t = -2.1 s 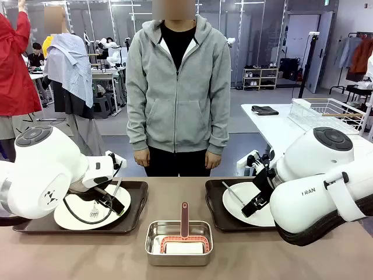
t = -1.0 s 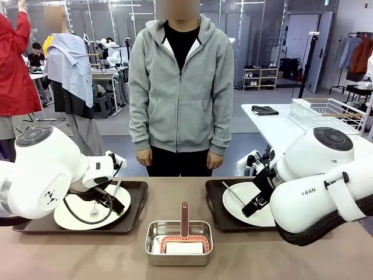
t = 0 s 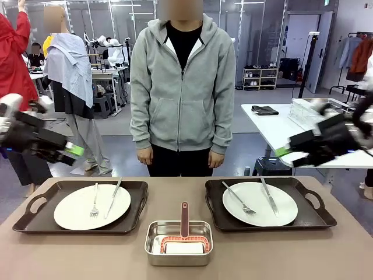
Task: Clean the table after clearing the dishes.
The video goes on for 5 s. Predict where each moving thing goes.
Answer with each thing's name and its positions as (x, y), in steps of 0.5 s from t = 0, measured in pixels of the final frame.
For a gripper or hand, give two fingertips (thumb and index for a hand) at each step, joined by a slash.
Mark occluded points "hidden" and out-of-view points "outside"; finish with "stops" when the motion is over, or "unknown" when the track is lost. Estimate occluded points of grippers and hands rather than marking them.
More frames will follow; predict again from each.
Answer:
dark brown tray: (268, 204) (268, 204) (268, 204) (267, 203) (265, 201) (265, 193) (267, 159) (269, 130) (266, 125) (272, 123) (279, 123)
white plate: (260, 204) (260, 204) (260, 204) (259, 203) (258, 201) (258, 193) (265, 158) (269, 130) (265, 125) hidden hidden
silver fork: (240, 199) (240, 199) (240, 199) (239, 198) (238, 197) (241, 190) (255, 158) (266, 133) hidden hidden hidden
silver knife: (270, 197) (270, 197) (270, 197) (268, 195) (267, 193) (265, 185) (266, 153) (265, 126) (264, 122) hidden hidden
hand on the left: (152, 162)/(149, 165) (157, 161)/(154, 164) (166, 165)/(163, 169) (180, 175)/(177, 180) (196, 186)/(192, 192) (214, 189)/(209, 197) (243, 161)/(239, 167) (267, 137)/(264, 143) (274, 130)/(271, 135) outside outside
hand on the right: (209, 164)/(211, 168) (214, 165)/(217, 169) (243, 166)/(248, 170) (258, 169)/(265, 171) (270, 171)/(279, 173) (276, 169)/(285, 169) (261, 142)/(263, 144) (248, 121)/(245, 124) outside outside outside
robot's left gripper: (78, 153)/(73, 162) outside outside stops
robot's right gripper: (297, 166)/(283, 153) outside outside outside outside outside outside outside outside (286, 135)/(273, 128) (247, 171)/(235, 174)

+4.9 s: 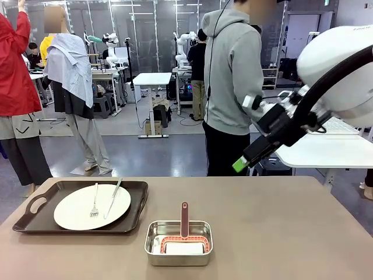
silver knife: hidden hidden hidden (276, 119) hidden (284, 81) (283, 82) hidden hidden hidden (305, 85)
hand on the left: outside outside outside (279, 120)/(276, 124) outside (282, 80)/(281, 85) (279, 82)/(278, 87) outside outside outside (304, 87)/(305, 91)
robot's right gripper: (249, 167)/(236, 169) (248, 171)/(236, 175) (244, 178)/(234, 184) (211, 184)/(208, 187) (198, 191)/(195, 193) (190, 203)/(187, 204) (188, 215)/(186, 214) (183, 222)/(182, 221) (186, 221)/(185, 220) stops

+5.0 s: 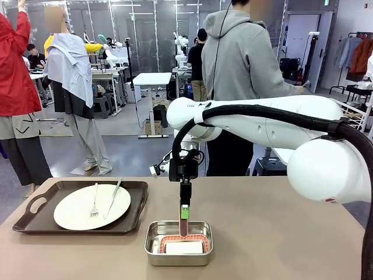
pink lint roller: (184, 236) (185, 204) (207, 195) (240, 202) (244, 206) (240, 206) (231, 210) (237, 213) (257, 213) (279, 212) (297, 210)
silver fork: hidden (276, 121) (276, 121) (277, 117) (280, 99) (278, 91) hidden hidden hidden hidden (301, 97)
silver knife: (305, 85) (302, 103) (302, 107) hidden hidden hidden hidden (302, 107) stops
dark grey cloth: hidden (255, 103) hidden hidden (260, 102) (276, 92) (274, 90) (274, 89) (268, 95) (261, 103) (259, 105)
hand on the left: (304, 87)/(305, 91) (301, 100)/(299, 104) (278, 117)/(275, 121) (278, 114)/(275, 118) (284, 95)/(282, 101) (279, 90)/(278, 96) outside outside outside outside (302, 87)/(301, 93)
robot's right gripper: (186, 220)/(185, 219) (189, 187)/(187, 187) (220, 179)/(216, 178) (261, 192)/(255, 190) (262, 196)/(257, 193) (256, 197)/(251, 194) (245, 200)/(240, 197) (250, 206)/(245, 203) (275, 205)/(270, 202) (292, 200)/(287, 198) (310, 198)/(304, 196)

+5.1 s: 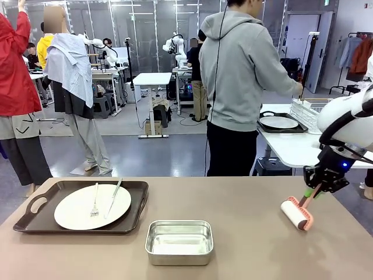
pink lint roller: (300, 210) (321, 204) (318, 191) (319, 192) (317, 190) (307, 178) (252, 197) (198, 215) (179, 225) (184, 229) (179, 228)
white plate: (279, 123) (279, 123) (278, 122) (276, 119) (270, 107) (275, 108) (277, 107) (278, 106) hidden hidden hidden
silver fork: (301, 97) (300, 104) (301, 107) (301, 107) (301, 107) (301, 107) (301, 107) (301, 107) (301, 107) (301, 107) hidden
dark grey cloth: (258, 105) (256, 105) hidden (273, 100) (276, 99) (276, 100) (279, 100) (283, 101) hidden hidden hidden
hand on the left: (302, 87)/(301, 93) (298, 97)/(296, 102) (289, 120)/(287, 125) (284, 123)/(285, 128) outside outside outside outside outside (348, 86)/(349, 90) outside
robot's right gripper: (315, 197)/(309, 196) (335, 192)/(329, 191) (328, 174)/(321, 174) (332, 179)/(325, 179) (331, 179)/(324, 178) (322, 169)/(316, 170) (236, 146)/(232, 150) (179, 202)/(177, 209) (180, 208)/(179, 215) (187, 214)/(186, 221) (178, 210)/(177, 216)

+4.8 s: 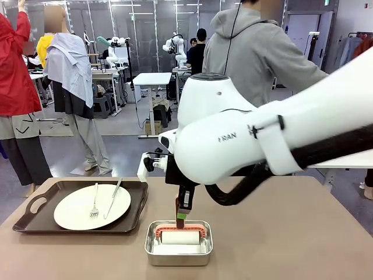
robot's right gripper: (182, 212)/(181, 218) (176, 212)/(175, 217) (176, 208)/(175, 216) (180, 200)/(177, 218) (179, 195)/(175, 215) (179, 194)/(175, 215) (179, 195)/(175, 215) (179, 195)/(175, 215) (183, 185)/(175, 202) (251, 174)/(231, 178) (256, 174)/(236, 178)

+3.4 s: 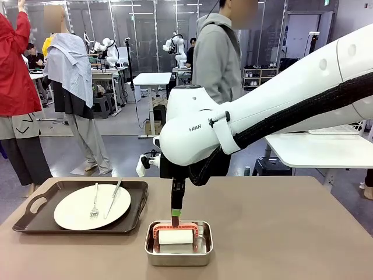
hand on the left: outside outside outside outside outside outside outside (136, 175)/(132, 180) (139, 174)/(135, 179) (131, 174)/(126, 178) (94, 172)/(89, 176)
hand on the right: outside outside outside outside outside outside outside (201, 177)/(205, 182) (205, 177)/(208, 183) (199, 178)/(203, 183) (180, 174)/(183, 179)
robot's right gripper: (179, 195)/(175, 215) (180, 191)/(175, 210) (237, 172)/(218, 177) (256, 174)/(236, 178) (256, 174)/(236, 178) (256, 174)/(236, 178) (287, 169)/(268, 164) (315, 150)/(307, 131) (371, 167)/(372, 141) outside outside

